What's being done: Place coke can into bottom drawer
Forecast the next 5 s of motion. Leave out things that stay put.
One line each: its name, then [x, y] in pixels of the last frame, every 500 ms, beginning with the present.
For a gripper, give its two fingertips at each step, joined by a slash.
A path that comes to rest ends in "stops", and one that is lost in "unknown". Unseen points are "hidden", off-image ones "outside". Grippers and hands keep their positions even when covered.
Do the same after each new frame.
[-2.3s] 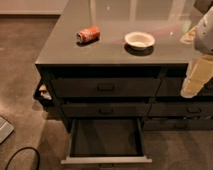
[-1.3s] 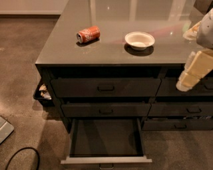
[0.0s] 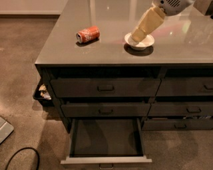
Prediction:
robot gripper with yellow fingers: [131, 43]/[144, 20] [125, 41]/[141, 18] [105, 36]/[124, 16] [97, 32]/[120, 14] [89, 28]/[115, 12] [83, 26]/[112, 11] [84, 28]/[112, 15] [85, 30]/[113, 18] [85, 30]/[112, 19] [84, 28]/[110, 19] [83, 27]/[109, 19]

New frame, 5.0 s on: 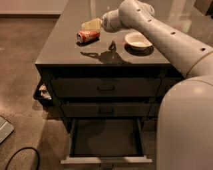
red coke can: [89, 35] [89, 35] [89, 35] [89, 35] [89, 35] [89, 35] [87, 35] [86, 34] [87, 32] [90, 33] [96, 40]
robot gripper with yellow fingers: [83, 27]/[109, 19] [81, 28]/[107, 19] [80, 29]/[105, 20] [78, 30]/[103, 21] [76, 32]/[101, 22] [75, 33]/[99, 23] [75, 35]/[95, 27] [76, 35]/[93, 29] [77, 34]/[94, 27] [80, 36]/[96, 29] [85, 43]/[102, 35]

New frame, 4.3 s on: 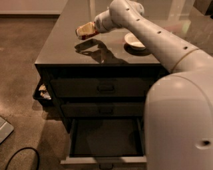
red coke can: [88, 31] [94, 38] [101, 44] [106, 55] [108, 75] [107, 92] [99, 104] [92, 113] [90, 118] [89, 123] [91, 131]
robot gripper with yellow fingers: [78, 33]/[95, 27] [83, 41]/[100, 33] [89, 48]/[106, 40] [94, 59]/[111, 50] [97, 78]/[113, 70] [96, 94]/[112, 87] [87, 106]/[107, 100] [81, 115]/[103, 110] [79, 119]/[101, 115] [78, 124]/[101, 121] [81, 131]/[102, 130]

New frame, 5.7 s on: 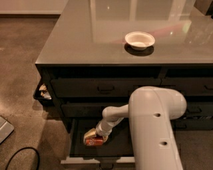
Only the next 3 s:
red coke can: [94, 141] [94, 144] [93, 146] [93, 149] stops
robot gripper with yellow fingers: [85, 140]/[104, 140] [85, 143]/[104, 144] [85, 145]/[103, 147] [84, 147]/[103, 150] stops

